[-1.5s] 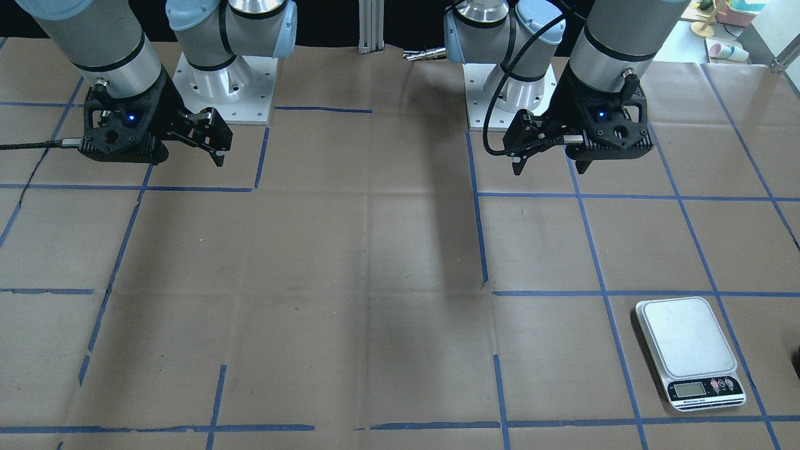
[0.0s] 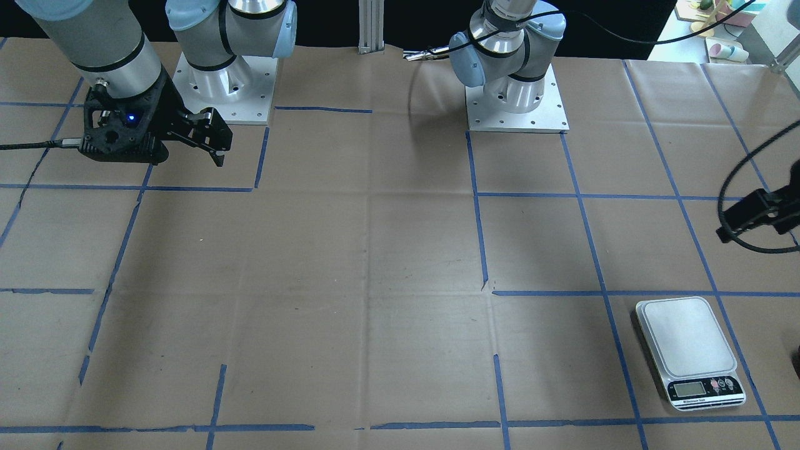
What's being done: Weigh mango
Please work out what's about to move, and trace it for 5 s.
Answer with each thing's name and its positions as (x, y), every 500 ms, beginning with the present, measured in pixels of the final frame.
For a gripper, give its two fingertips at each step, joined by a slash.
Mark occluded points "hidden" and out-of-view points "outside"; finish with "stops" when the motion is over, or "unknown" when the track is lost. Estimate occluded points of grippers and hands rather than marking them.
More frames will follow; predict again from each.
robot's left gripper: (773, 230)/(722, 238) outside outside outside outside/(794, 370) outside/(799, 371) outside outside/(778, 345) (726, 337)/(696, 342) (716, 338)/(683, 344) (757, 327)/(712, 336)

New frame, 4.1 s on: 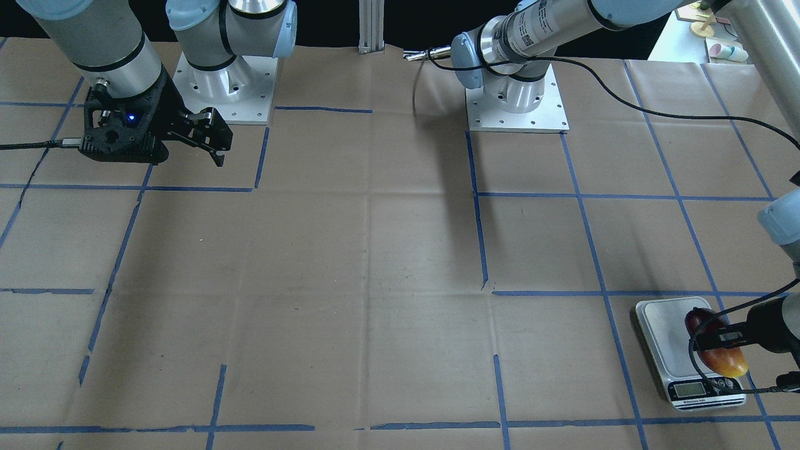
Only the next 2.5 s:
robot's left gripper: (722, 337)/(692, 343) (720, 338)/(683, 344) (761, 319)/(715, 328) (718, 240)/(669, 254) (610, 184)/(559, 197) (570, 177)/(517, 187)

